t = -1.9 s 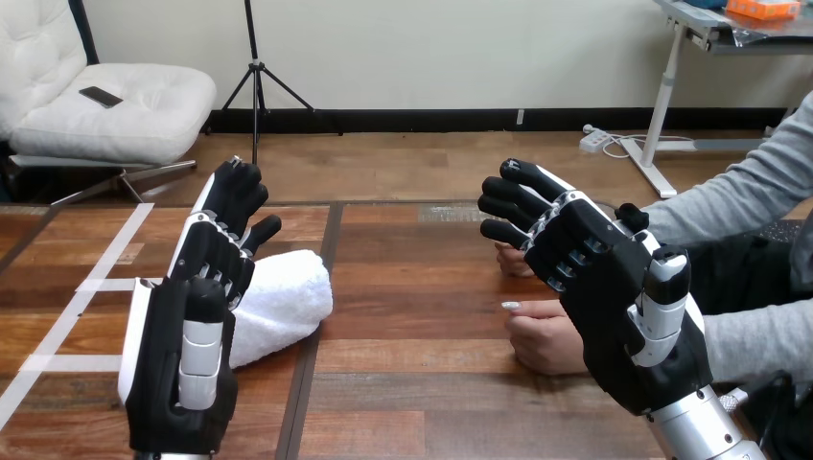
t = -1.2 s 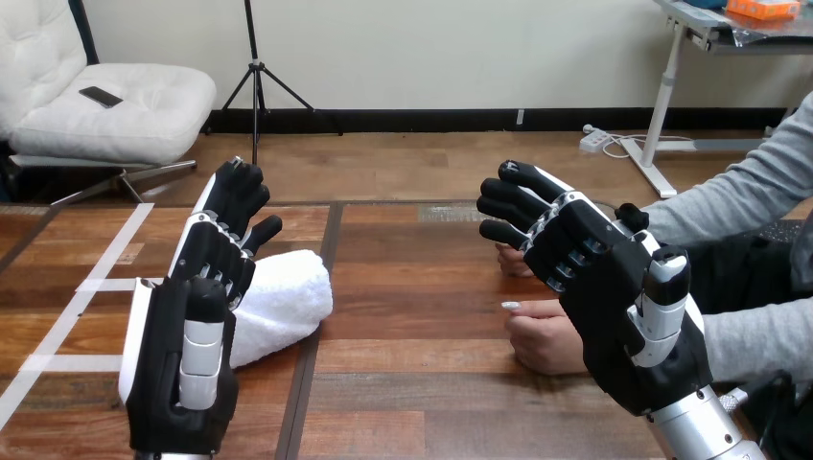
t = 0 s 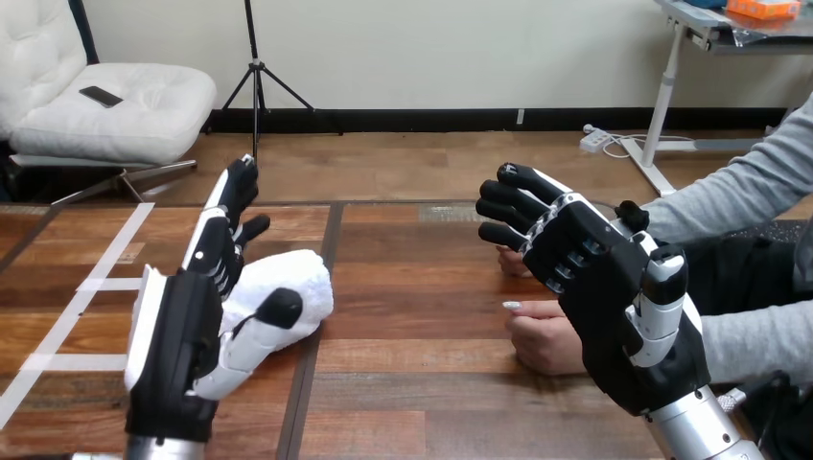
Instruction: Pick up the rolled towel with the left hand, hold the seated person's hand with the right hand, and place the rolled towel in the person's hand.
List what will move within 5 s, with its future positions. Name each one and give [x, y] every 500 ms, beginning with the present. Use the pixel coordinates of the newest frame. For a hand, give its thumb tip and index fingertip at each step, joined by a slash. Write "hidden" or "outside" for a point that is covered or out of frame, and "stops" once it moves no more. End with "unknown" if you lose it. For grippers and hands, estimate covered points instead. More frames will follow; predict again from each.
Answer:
left robot hand: [295, 297]/[249, 158] [312, 262]/[246, 122] [333, 225]/[253, 85] [353, 204]/[268, 70] [366, 213]/[290, 91] [368, 234]/[303, 122] [366, 254]/[308, 150] [359, 272]/[307, 174] [346, 290]/[297, 192] [333, 307]/[287, 210] [333, 309]/[287, 219]

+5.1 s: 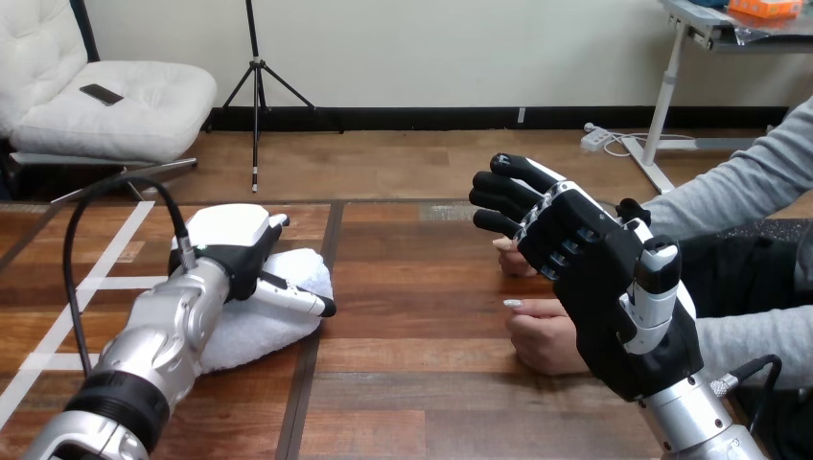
rolled white towel: [234, 315] [234, 315] [234, 315] [234, 315] [234, 315] [234, 315] [234, 315] [234, 315] [232, 315] [227, 324] [224, 333]
left robot hand: [334, 309]/[287, 220] [341, 306]/[294, 224] [348, 304]/[301, 227] [342, 310]/[295, 237] [335, 319]/[289, 244] [334, 322]/[290, 239] [338, 318]/[297, 224] [341, 332]/[304, 235] [332, 348]/[302, 249] [327, 349]/[296, 258] [305, 356]/[291, 264]
right robot hand: [662, 243]/[494, 161] [663, 242]/[495, 161] [664, 241]/[497, 161] [665, 241]/[498, 161] [668, 241]/[499, 159] [671, 241]/[501, 159] [673, 241]/[502, 158] [676, 241]/[504, 157] [681, 241]/[507, 155] [689, 241]/[513, 152] [692, 241]/[516, 152]

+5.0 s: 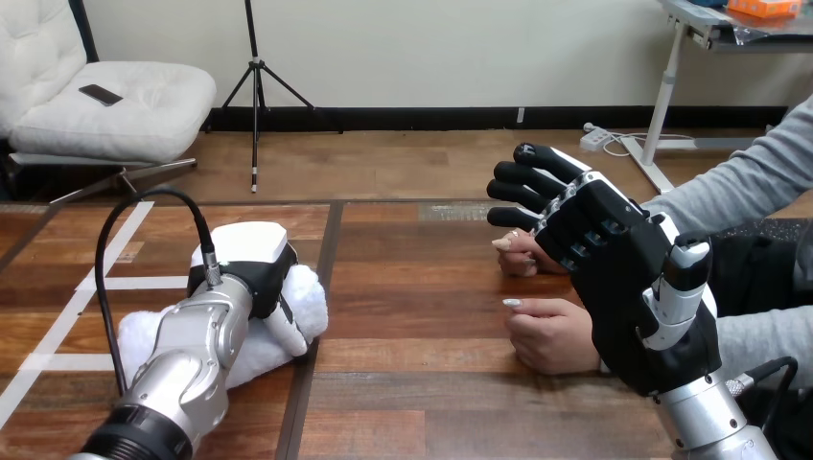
rolled white towel: [224, 333] [225, 331] [231, 331] [240, 336] [252, 333] [268, 335] [286, 339] [293, 325] [296, 292] [300, 264] [299, 253]
left robot hand: [305, 356]/[291, 264] [307, 344]/[293, 256] [315, 339]/[301, 251] [324, 343]/[306, 253] [336, 330]/[311, 241] [354, 320]/[321, 236] [371, 312]/[332, 237] [375, 291]/[328, 215] [377, 257]/[321, 174] [381, 233]/[318, 142] [381, 223]/[317, 130]
right robot hand: [692, 241]/[516, 152] [693, 241]/[516, 152] [694, 241]/[516, 152] [695, 240]/[517, 151] [695, 240]/[517, 150] [691, 242]/[516, 151] [665, 252]/[510, 165] [619, 271]/[501, 202] [592, 274]/[508, 223] [596, 255]/[531, 215] [601, 244]/[548, 200]

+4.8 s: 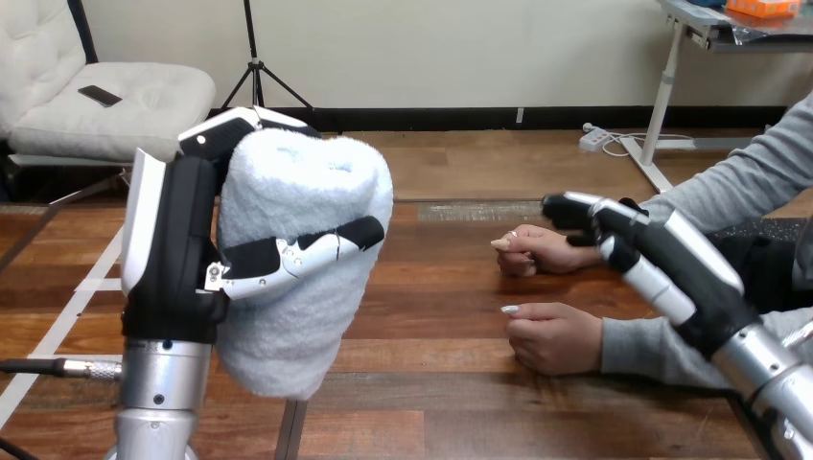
right robot hand: [605, 244]/[544, 203] [596, 245]/[555, 196] [578, 281]/[560, 211] [569, 339]/[562, 246] [574, 365]/[566, 266] [581, 384]/[569, 282] [588, 392]/[573, 292] [595, 392]/[578, 298] [598, 393]/[581, 304] [597, 390]/[586, 302] [595, 388]/[591, 300]
human hand on the left: [502, 309]/[512, 330] [502, 309]/[511, 330] [501, 309]/[511, 330] [500, 309]/[510, 330] [500, 308]/[509, 329] [500, 307]/[509, 328] [497, 306]/[507, 328] [491, 306]/[503, 327] [483, 308]/[497, 328] [477, 314]/[490, 332] [472, 318]/[485, 335]

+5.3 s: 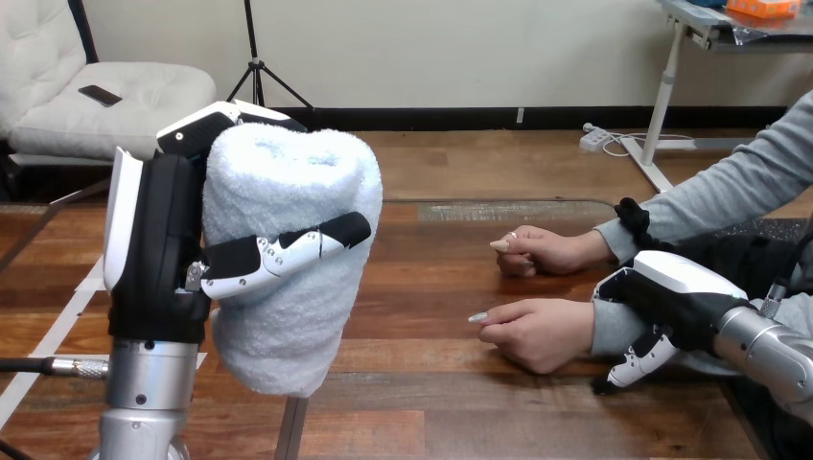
rolled white towel: [290, 254] [285, 253] [286, 254] [287, 254] [288, 254] [288, 256] [288, 258] [296, 265] [313, 264] [331, 258] [347, 253]
left robot hand: [368, 225]/[306, 130] [363, 224]/[300, 128] [365, 225]/[302, 130] [366, 225]/[302, 131] [367, 225]/[303, 131] [367, 226]/[304, 132] [367, 227]/[305, 133] [371, 230]/[308, 143] [383, 227]/[322, 147] [397, 219]/[339, 144] [411, 210]/[359, 139]
right robot hand: [594, 386]/[593, 299] [589, 380]/[593, 299] [588, 374]/[591, 297] [579, 355]/[589, 289] [570, 338]/[587, 279] [566, 331]/[585, 273] [564, 329]/[583, 271] [563, 331]/[581, 272] [560, 332]/[579, 272] [556, 331]/[577, 270] [550, 325]/[575, 266]
human hand on the left: [470, 319]/[484, 335] [469, 321]/[484, 338] [466, 320]/[483, 338] [468, 300]/[481, 320] [472, 270]/[479, 293] [471, 258]/[477, 284] [469, 258]/[473, 286] [463, 265]/[459, 296] [462, 263]/[444, 300] [462, 257]/[447, 292] [458, 247]/[441, 277]

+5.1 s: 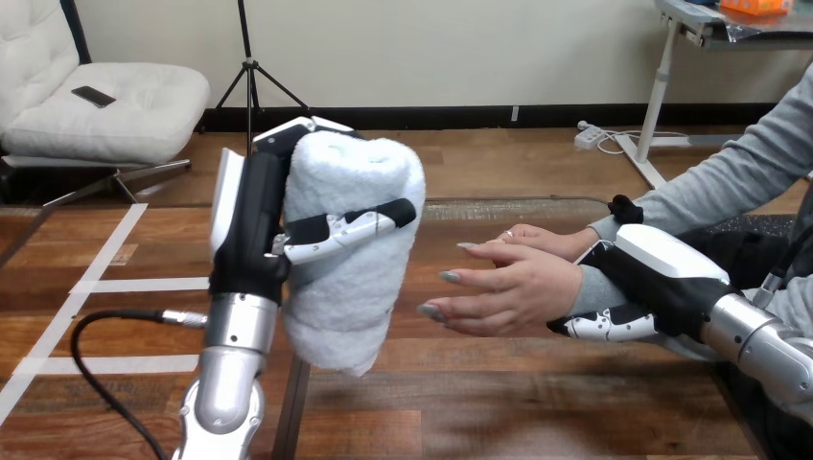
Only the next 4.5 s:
rolled white towel: [351, 252] [364, 242] [367, 238] [376, 240] [387, 243] [403, 239] [410, 243] [413, 249] stops
left robot hand: [414, 208]/[363, 139] [425, 201]/[377, 131] [427, 196]/[379, 129] [435, 196]/[388, 130] [446, 197]/[399, 132] [462, 193]/[414, 129] [467, 196]/[420, 133] [469, 200]/[422, 139] stops
right robot hand: [549, 324]/[574, 266] [544, 326]/[570, 267] [542, 329]/[566, 268] [538, 327]/[564, 268] [533, 325]/[561, 268] [527, 320]/[556, 264] [521, 318]/[551, 261] [514, 318]/[544, 260] [508, 318]/[537, 260] [504, 318]/[534, 260]
human hand on the left: [457, 245]/[440, 274] [451, 249]/[437, 279] [448, 251]/[435, 285] [447, 247]/[432, 277] [446, 241]/[428, 267] [455, 233]/[434, 258] [459, 231]/[435, 258] [459, 234]/[426, 259] [460, 236]/[416, 257] [461, 235]/[414, 253]

